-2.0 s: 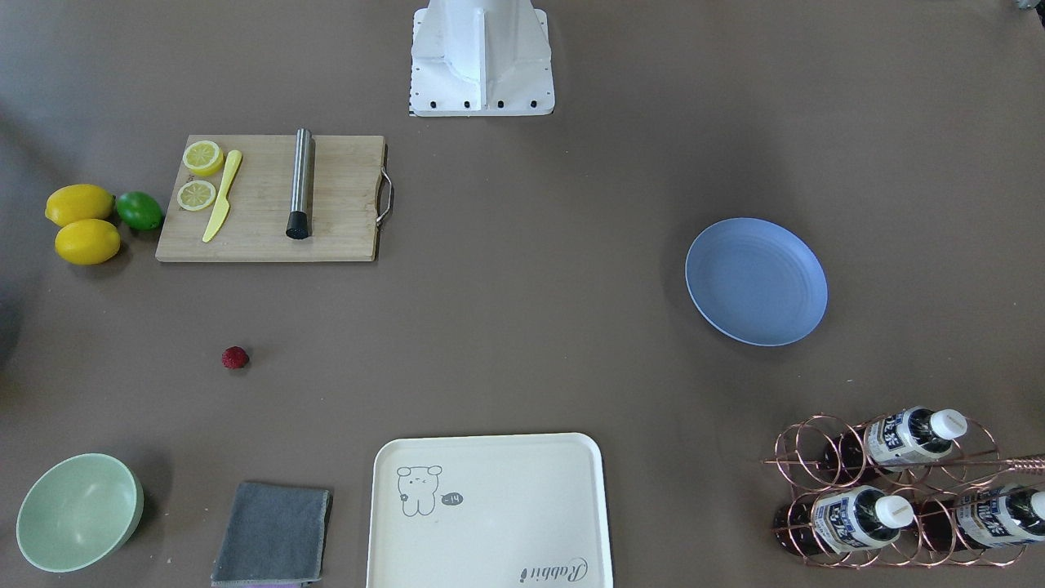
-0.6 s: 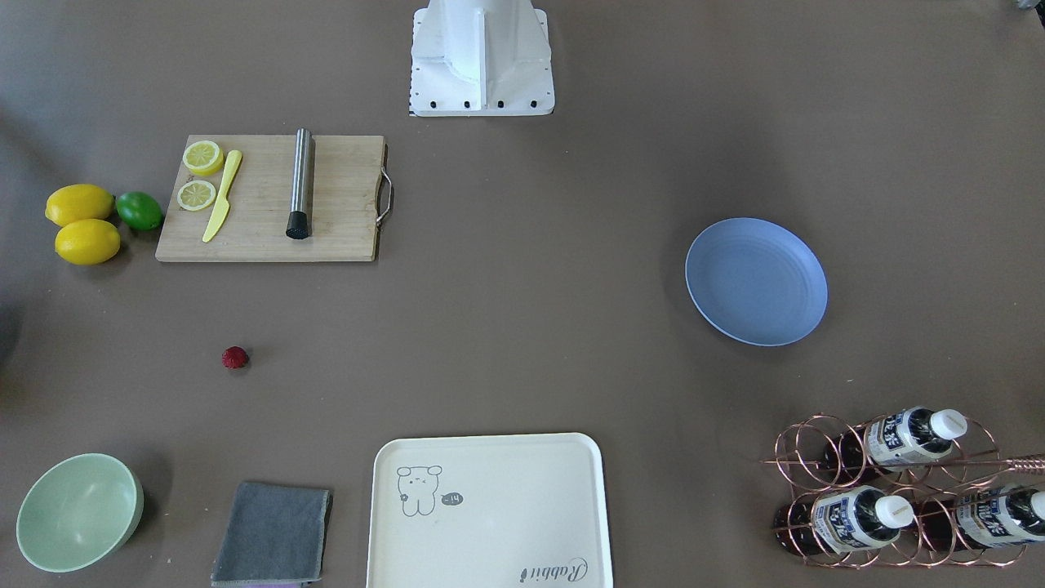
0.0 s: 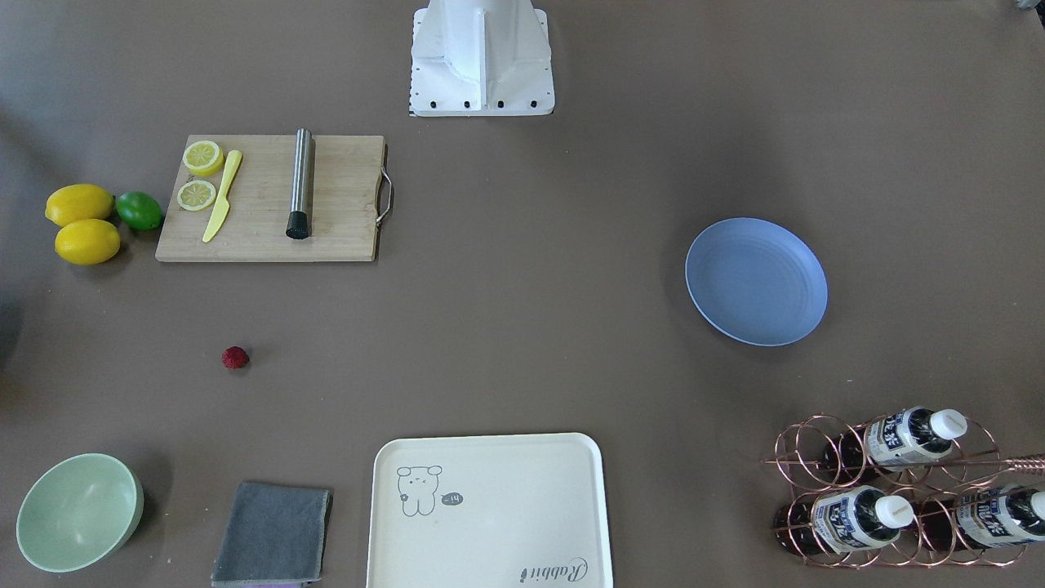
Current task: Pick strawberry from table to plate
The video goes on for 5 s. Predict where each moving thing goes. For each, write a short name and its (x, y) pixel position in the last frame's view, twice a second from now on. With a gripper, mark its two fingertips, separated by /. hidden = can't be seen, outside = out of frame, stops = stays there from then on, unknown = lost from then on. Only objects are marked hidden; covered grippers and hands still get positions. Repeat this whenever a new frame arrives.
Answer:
robot's left gripper: outside outside outside outside outside outside outside outside outside outside (1011, 305)/(935, 277)

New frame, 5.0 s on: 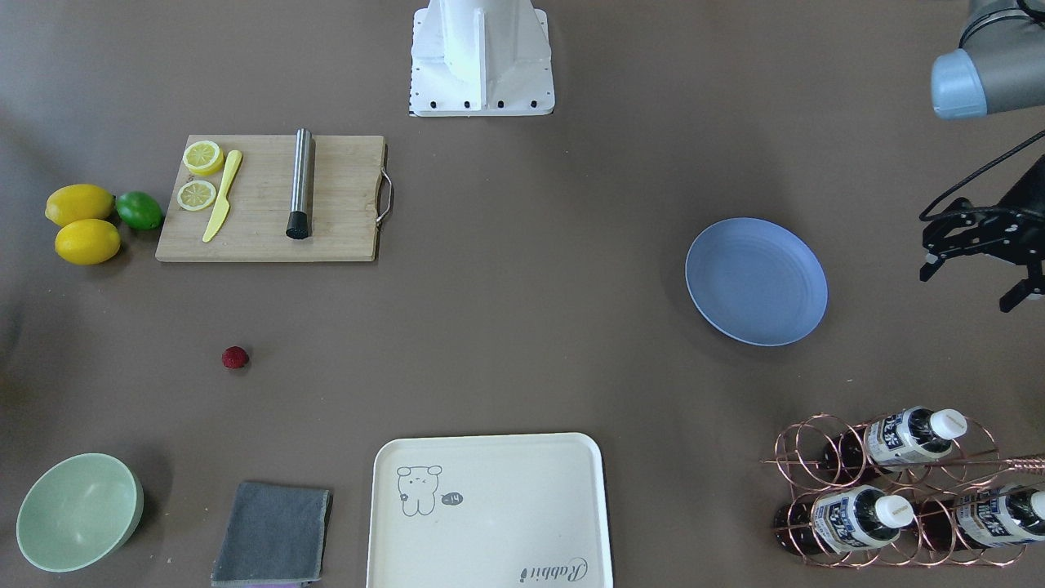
blue plate: (756, 281) (756, 281) (756, 281) (756, 281) (756, 281) (756, 281) (733, 274) (698, 265) (607, 257) (523, 249) (504, 241)
robot's left gripper: (1000, 306)/(926, 278) (870, 307)/(811, 287) (868, 316)/(816, 297) (868, 309)/(817, 291) (849, 303)/(800, 286) (830, 303)/(796, 291) (805, 297)/(802, 295) (770, 290)/(767, 288) (703, 287)/(701, 286) (600, 266)/(597, 266) (564, 254)/(562, 253)
robot's right gripper: outside outside outside outside (11, 309)/outside (11, 310)/outside (11, 310)/outside (27, 323)/outside (105, 348)/(37, 353) (185, 348)/(119, 351) (264, 341)/(201, 345)

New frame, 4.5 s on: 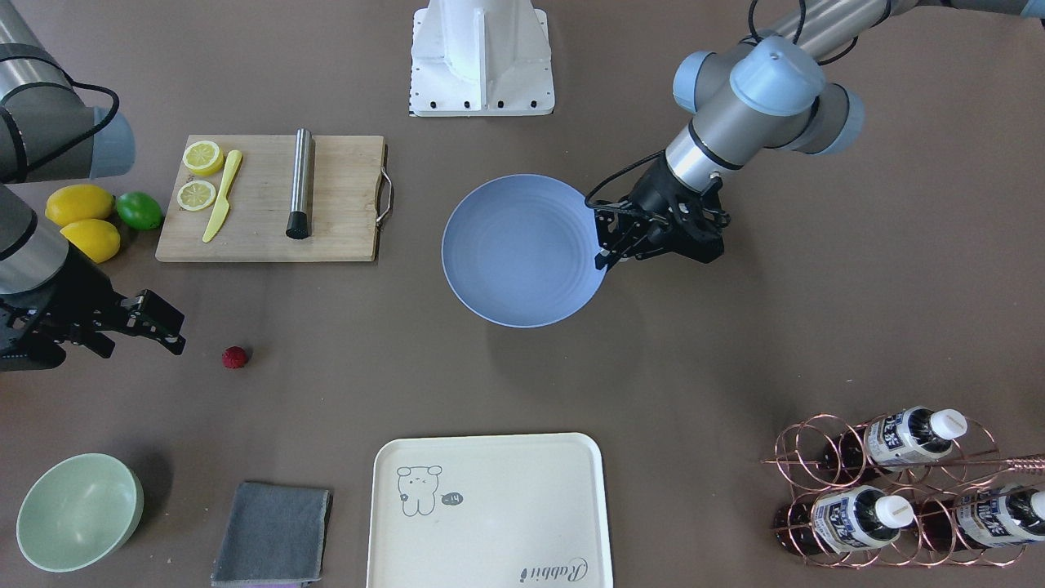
blue plate: (524, 250) (506, 241) (488, 233) (472, 225) stops
red strawberry: (235, 358) (235, 358) (235, 358) (235, 358) (235, 358) (234, 358) (234, 359) (248, 350) (292, 325) (363, 284) (435, 243)
robot's left gripper: (605, 268)/(602, 267) (567, 255)/(565, 254) (537, 235)/(535, 234) (540, 236)/(537, 235) (542, 238)/(540, 238) (542, 238)/(540, 238) (551, 242)/(532, 236) (595, 258)/(543, 239) (626, 285)/(570, 259) (704, 318)/(641, 294) (863, 321)/(796, 297)
robot's right gripper: (178, 349)/(113, 352) (258, 341)/(196, 345) (278, 339)/(217, 343) (275, 341)/(214, 344) (267, 346)/(207, 349) (253, 352)/(219, 354) (240, 360)/(219, 361) (253, 354)/(230, 357) (316, 318)/(294, 321) (384, 280)/(362, 284) (447, 242)/(427, 245)

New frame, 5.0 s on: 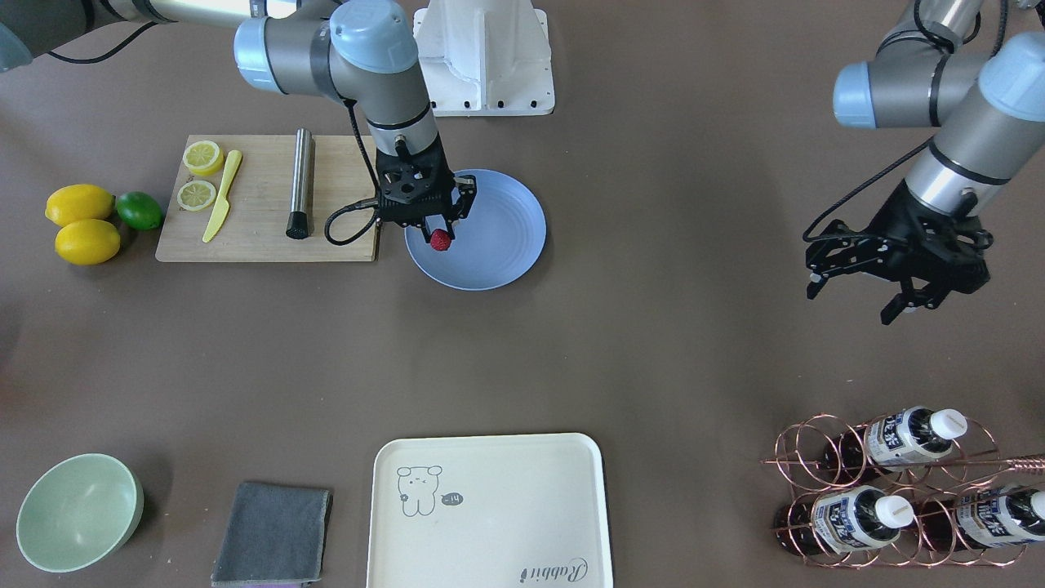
red strawberry: (439, 240) (455, 230) (470, 221) (470, 226) (473, 230) stops
robot's left gripper: (873, 320)/(805, 297) (973, 298)/(903, 276) (1014, 285)/(943, 263) (1016, 285)/(946, 264) (1016, 287)/(946, 266) (1018, 289)/(948, 268) outside/(996, 266) outside outside outside outside
robot's right gripper: (450, 239)/(430, 242) (476, 217)/(456, 220) (481, 219)/(463, 222) (478, 225)/(459, 228) (485, 228)/(463, 231) (500, 219)/(446, 228) (443, 232)/(382, 237) (245, 279)/(175, 284) (9, 267)/outside outside outside

